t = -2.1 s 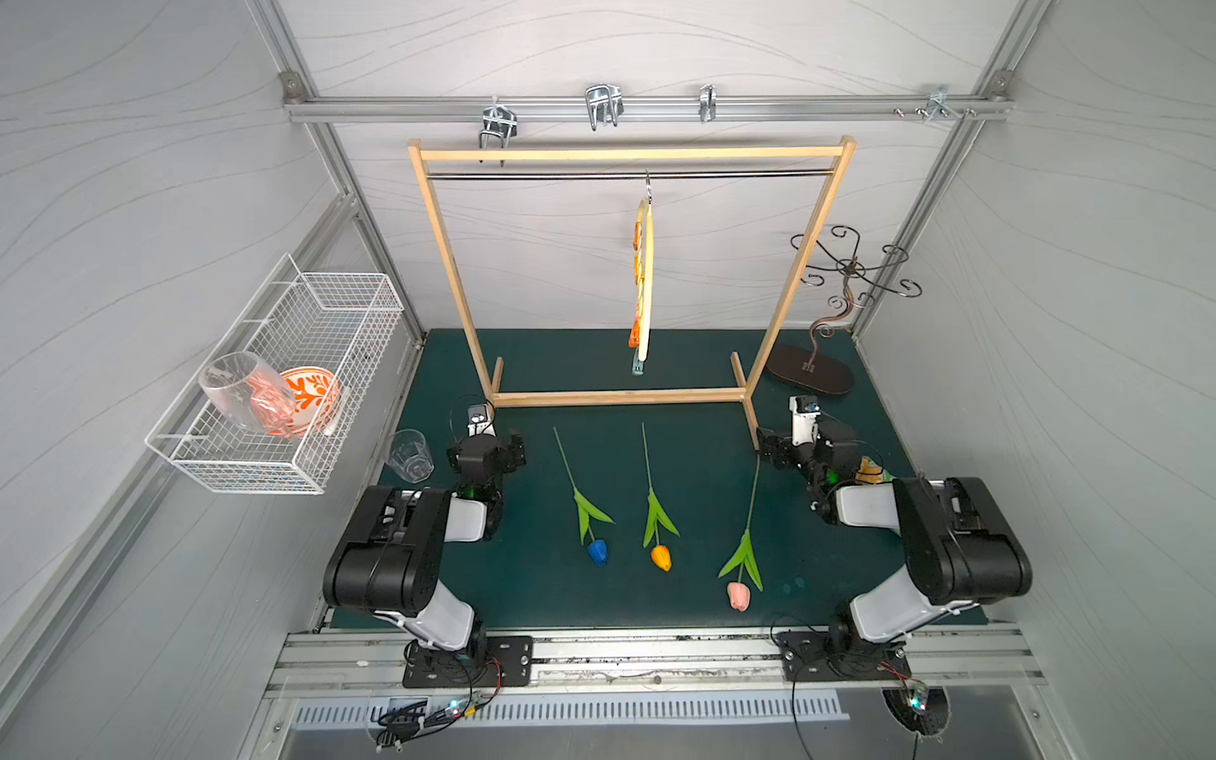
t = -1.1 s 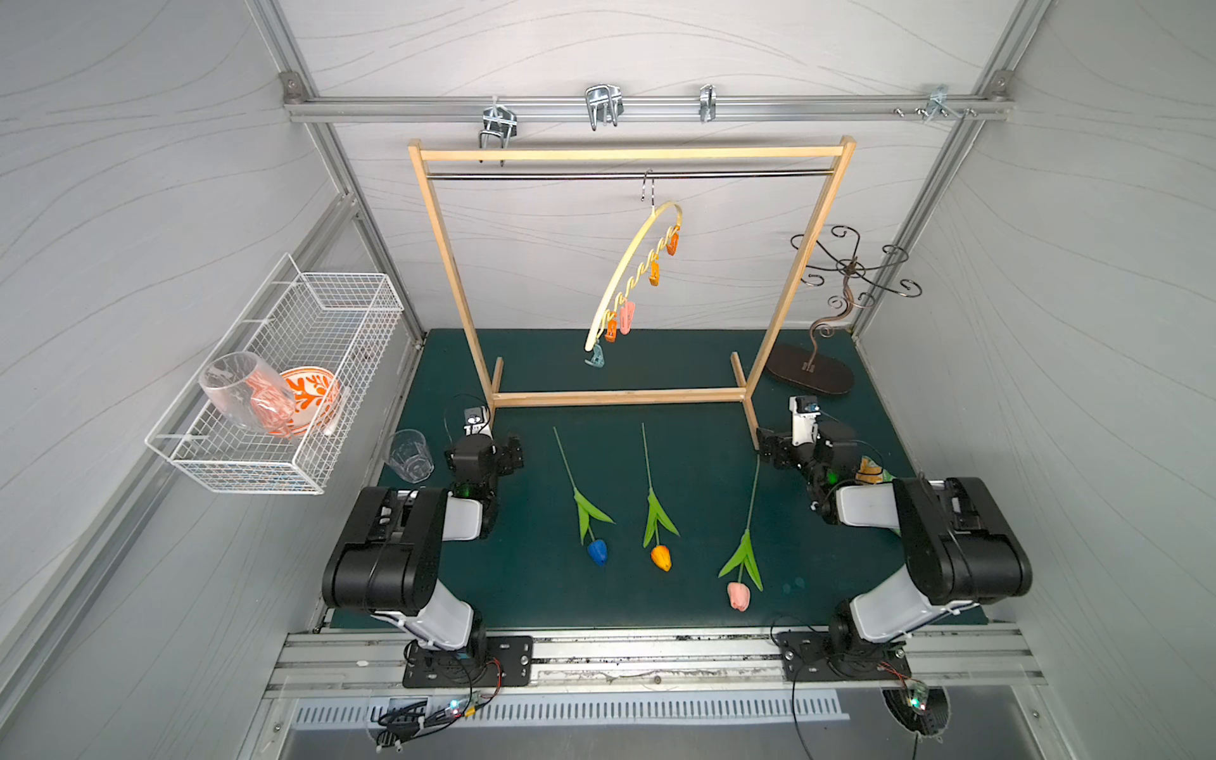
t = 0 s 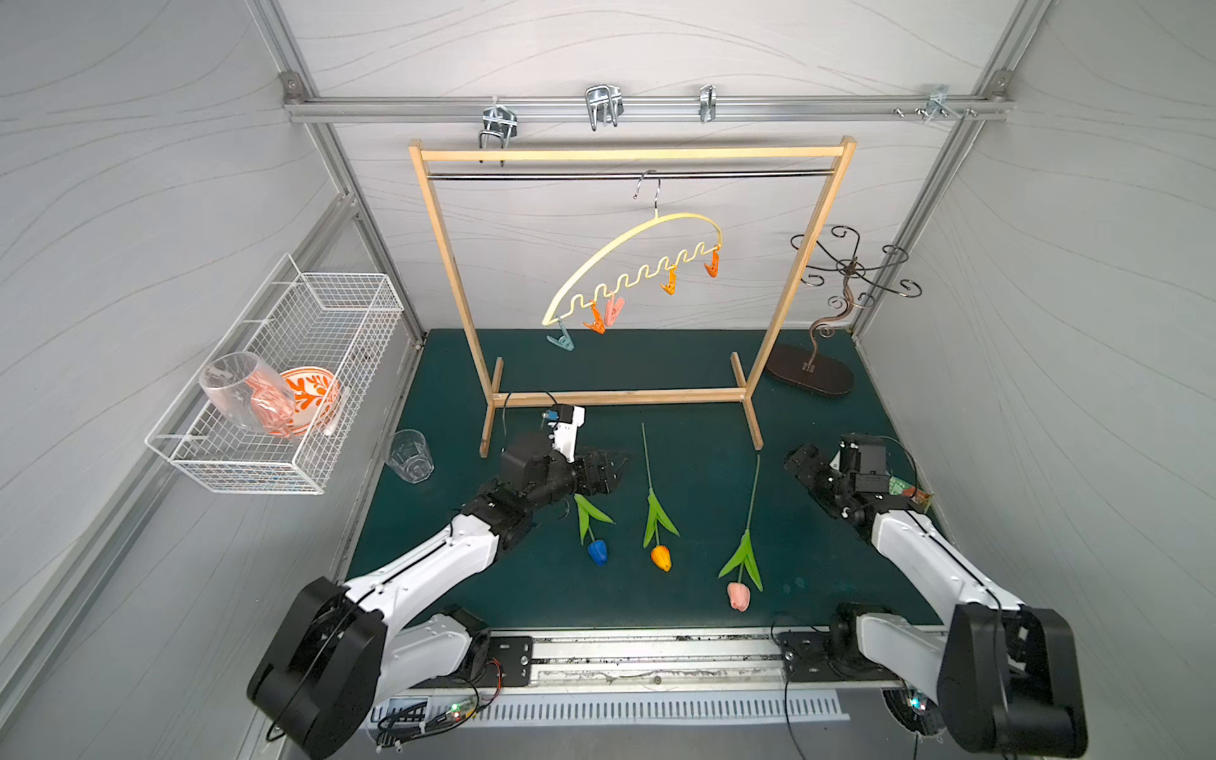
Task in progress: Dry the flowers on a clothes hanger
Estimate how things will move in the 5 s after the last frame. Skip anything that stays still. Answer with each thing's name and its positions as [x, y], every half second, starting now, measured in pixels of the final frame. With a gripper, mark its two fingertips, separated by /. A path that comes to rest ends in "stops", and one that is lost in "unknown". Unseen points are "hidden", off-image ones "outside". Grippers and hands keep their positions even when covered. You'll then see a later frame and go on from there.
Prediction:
pink tulip: [745, 547] [745, 547] [745, 547] [745, 547] [735, 528] [706, 486] [703, 488] stops
teal clothes peg: [560, 338] [545, 325] [553, 330] [553, 334] [564, 346] [576, 349] [588, 357] [602, 359] [629, 364] [673, 363] [719, 347]
orange clothes peg: [597, 319] [583, 312] [587, 314] [589, 317] [597, 325] [603, 327] [609, 331] [618, 332] [633, 335] [656, 335] [686, 331]
left gripper: [612, 458]/[617, 477] [566, 458]/[580, 475] [546, 472]/[563, 493] [547, 469]/[564, 490] [549, 469]/[566, 490] [558, 455]/[573, 473] [590, 424]/[599, 437] [589, 388]/[598, 401] [605, 358]/[614, 372] [658, 358]/[665, 373] [680, 353]/[686, 366]
right gripper: [785, 465]/[806, 445] [779, 469]/[800, 448] [737, 505]/[753, 488] [743, 519]/[754, 507] [730, 502]/[739, 496] [699, 462]/[705, 454] [693, 467]/[699, 459] [692, 463]/[697, 455] stops

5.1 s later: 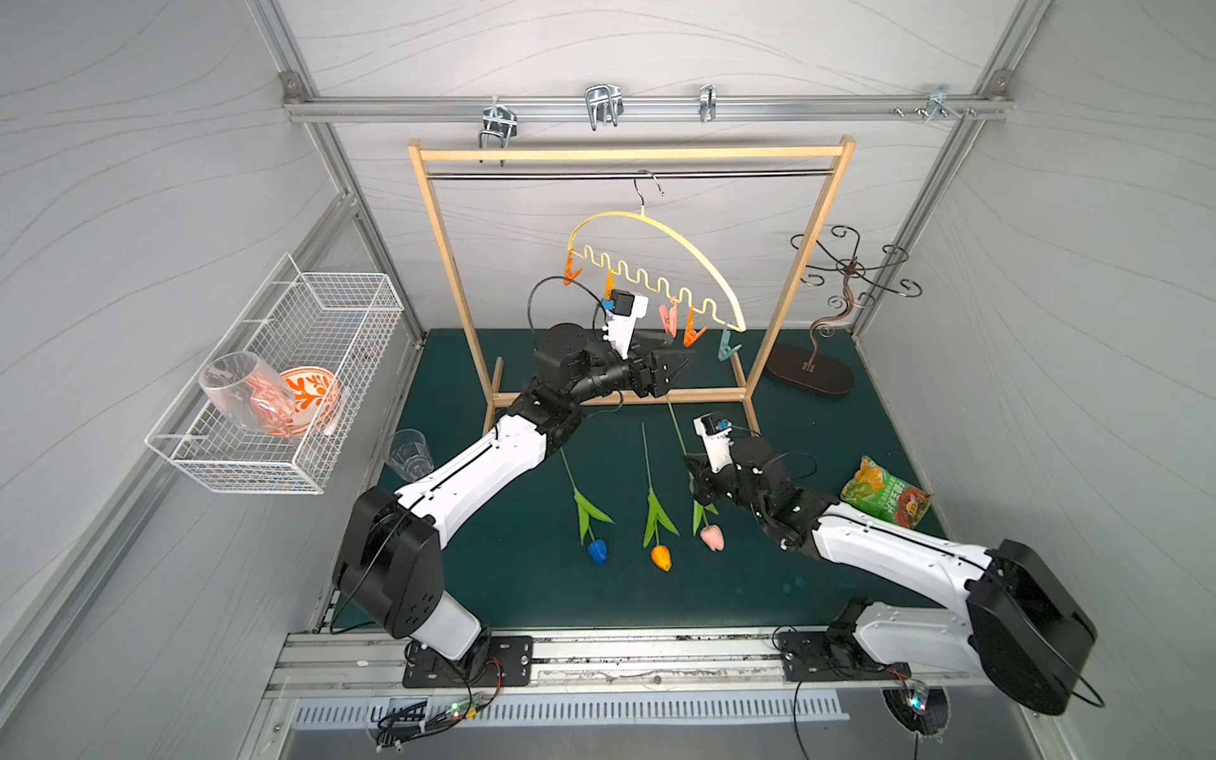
pink tulip: [695, 484] [695, 484] [696, 486] [696, 485] [695, 484] [695, 484] [699, 480] [704, 468] [699, 446] stops
teal clothes peg: [728, 344] [728, 338] [721, 345] [718, 351] [720, 347] [718, 349] [714, 351] stops
orange clothes peg: [692, 331] [692, 323] [689, 327] [689, 331] [689, 328] [688, 329] [684, 331] [676, 331] stops
left gripper: [684, 351]/[690, 365] [723, 344]/[730, 356] [727, 341]/[738, 352] [722, 343]/[737, 352] [720, 341]/[735, 350] [716, 342]/[731, 352] [711, 345]/[726, 353] [703, 346]/[719, 354] stops
right gripper: [684, 462]/[690, 454] [684, 462]/[690, 454] [684, 463]/[690, 455] [684, 463]/[690, 455] [684, 462]/[690, 454] [684, 462]/[690, 454] [689, 458]/[695, 451] [698, 446]/[704, 439] [701, 420]/[707, 413] stops

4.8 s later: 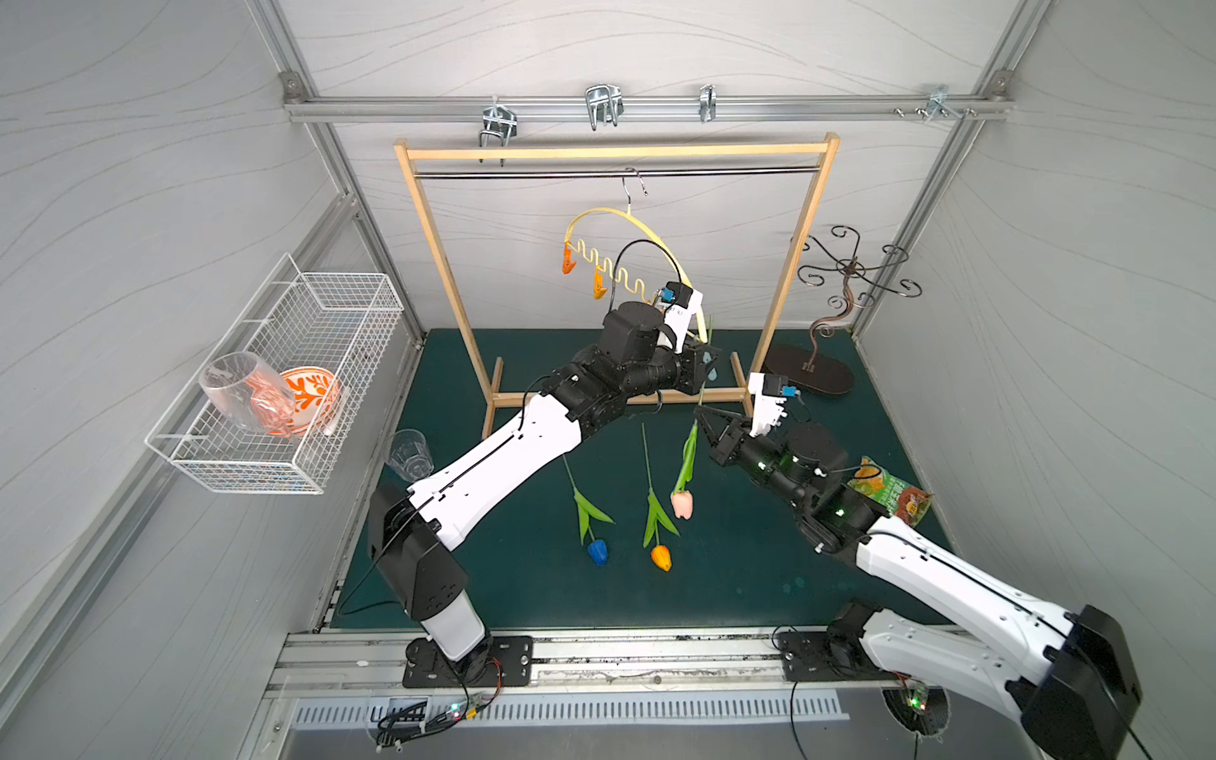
pink tulip: [692, 443] [697, 439] [692, 447] [690, 452] [691, 451] [687, 446] [682, 407] [678, 363] [704, 391] [682, 384] [667, 395]
left gripper: [701, 348]/[714, 355] [703, 348]/[716, 355] [700, 348]/[713, 355] [699, 348]/[714, 355] [703, 353]/[723, 360] [694, 377]/[714, 387] [642, 424]/[660, 439] [579, 475]/[596, 496] [569, 475]/[587, 499] [568, 475]/[585, 500] [553, 469]/[574, 492]
right gripper: [693, 414]/[699, 407] [701, 410]/[707, 403] [694, 419]/[700, 411] [692, 422]/[697, 414] [692, 422]/[697, 414] [688, 425]/[700, 411] [681, 417]/[695, 402] [680, 412]/[693, 398] [672, 402]/[685, 391] stops

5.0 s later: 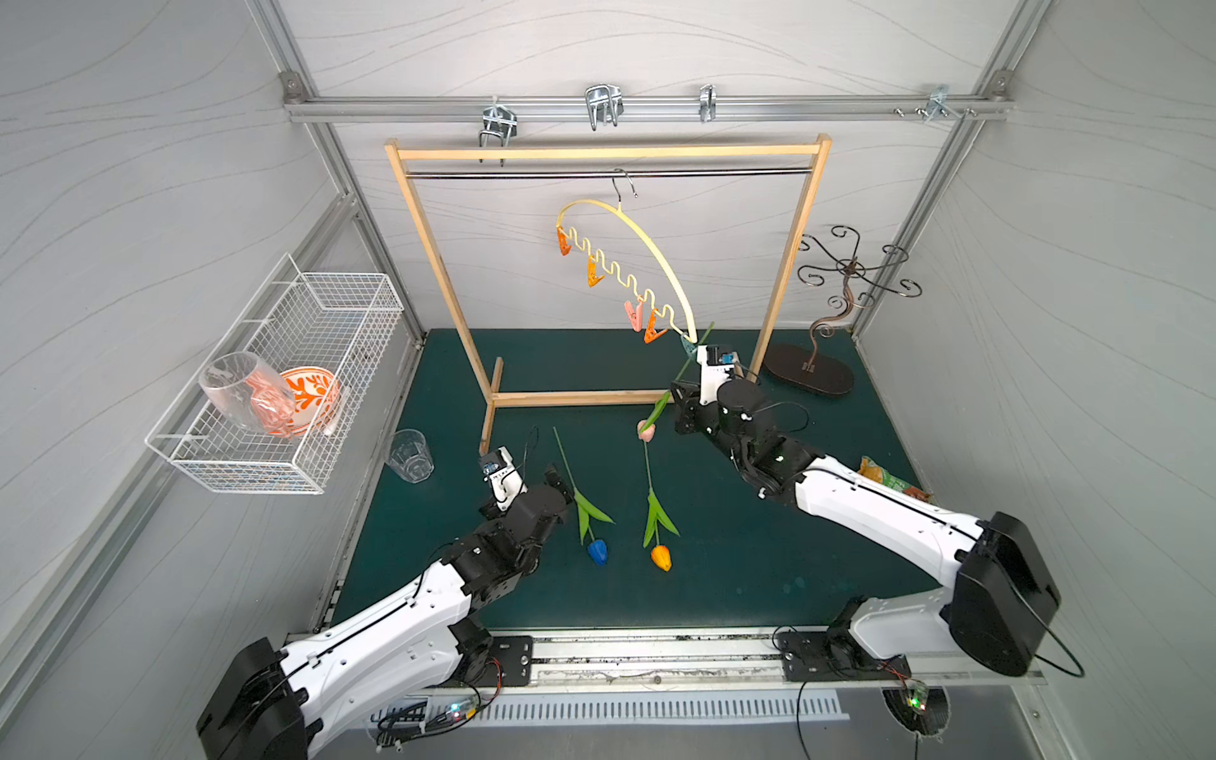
pink tulip: [667, 395] [673, 410] [652, 409] [644, 412] [638, 408] [623, 413] [609, 411] [599, 411] [618, 408] [659, 412] [707, 393]
orange tulip: [656, 513] [656, 513] [656, 513] [656, 513] [656, 513] [682, 522] [687, 521] [632, 495] [650, 476] [686, 473] [718, 446]
teal clothes peg: [690, 350] [684, 353] [676, 363] [665, 362] [654, 363] [638, 366] [622, 366] [609, 365] [627, 366] [685, 362] [721, 331]
orange clothes peg: [654, 327] [648, 327] [646, 330] [640, 331] [631, 332] [620, 332] [614, 332] [608, 331] [622, 330] [655, 325] [682, 319]
left gripper: [553, 469]/[574, 492] [517, 471]/[536, 488] [520, 473]/[539, 492] [521, 473]/[540, 492] [521, 473]/[540, 492] [521, 472]/[540, 491] [520, 469]/[541, 489] [531, 466]/[550, 487] [565, 442]/[577, 461] [613, 384]/[623, 396] [658, 340]/[667, 353]
right gripper: [671, 395]/[684, 384] [684, 427]/[697, 414] [654, 476]/[665, 461] [641, 484]/[657, 474] [644, 486]/[652, 481] [665, 499]/[674, 493] [670, 480]/[678, 472] [610, 449]/[618, 441] [632, 428]/[640, 420] [668, 425]/[676, 417] [705, 403]/[713, 396]

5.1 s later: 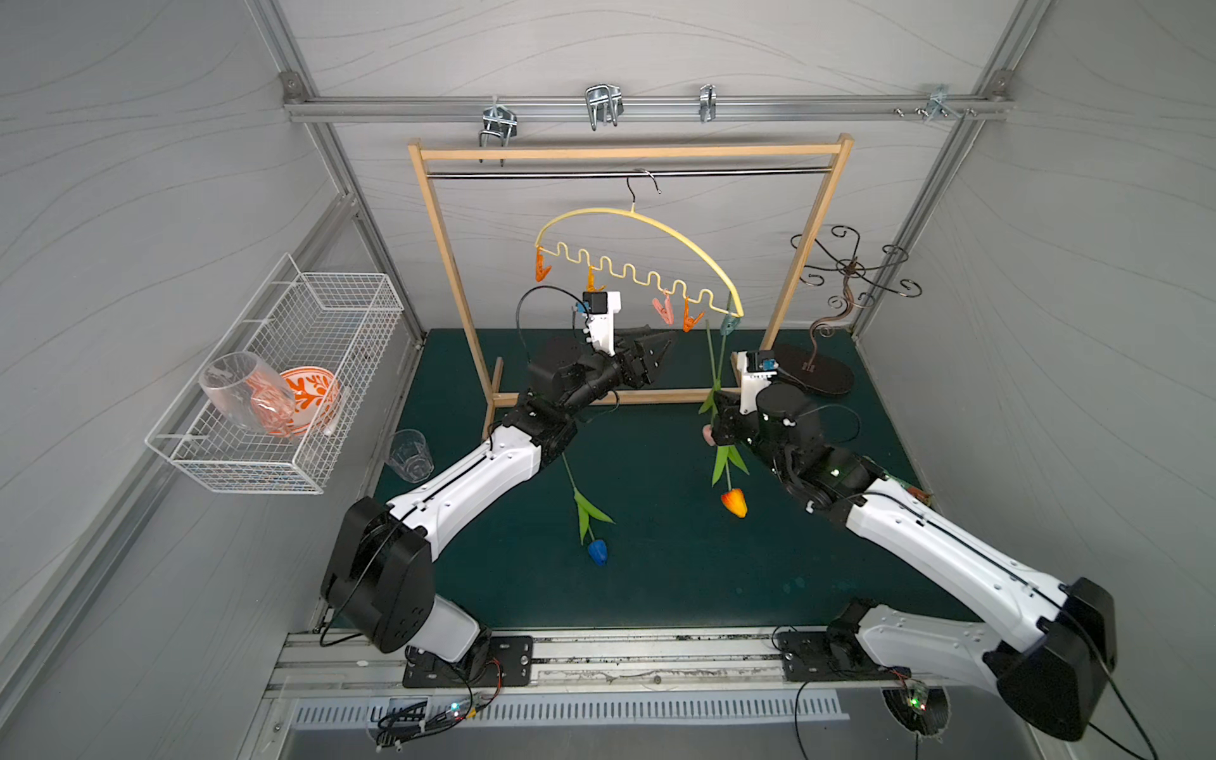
teal clothes peg: [728, 325] [722, 341] [719, 346] [725, 341] [730, 334] [725, 332] [719, 338] stops
left gripper: [667, 331]/[676, 344] [676, 333]/[683, 346] [689, 333]/[698, 345] [689, 337]/[699, 346] [679, 342]/[691, 349] [677, 339]/[690, 346] [680, 333]/[695, 339] [686, 329]/[701, 334] [680, 325]/[693, 332] stops

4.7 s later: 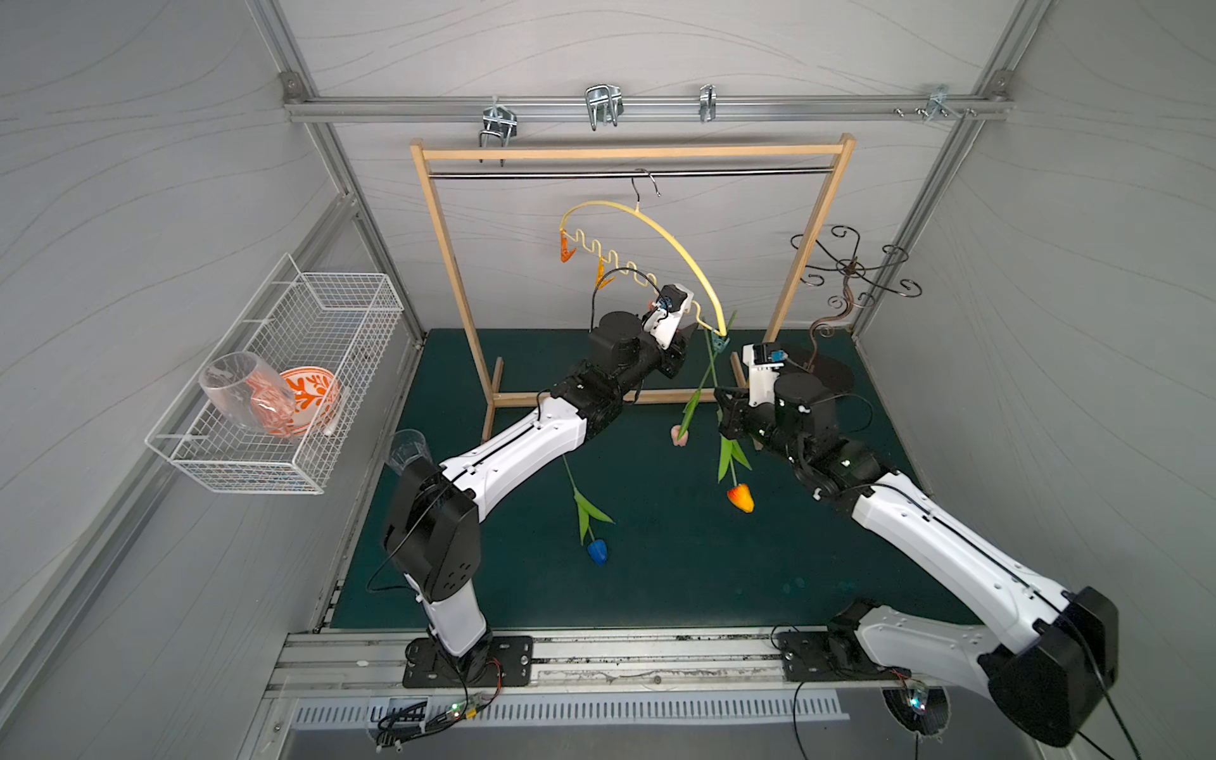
orange tulip: [728, 435] [717, 435] [702, 430] [684, 422] [667, 414] stops
right gripper: [714, 393]/[722, 386] [706, 396]/[714, 388] [695, 392]/[702, 384] [681, 383]/[688, 375] [667, 374]/[675, 367] stops

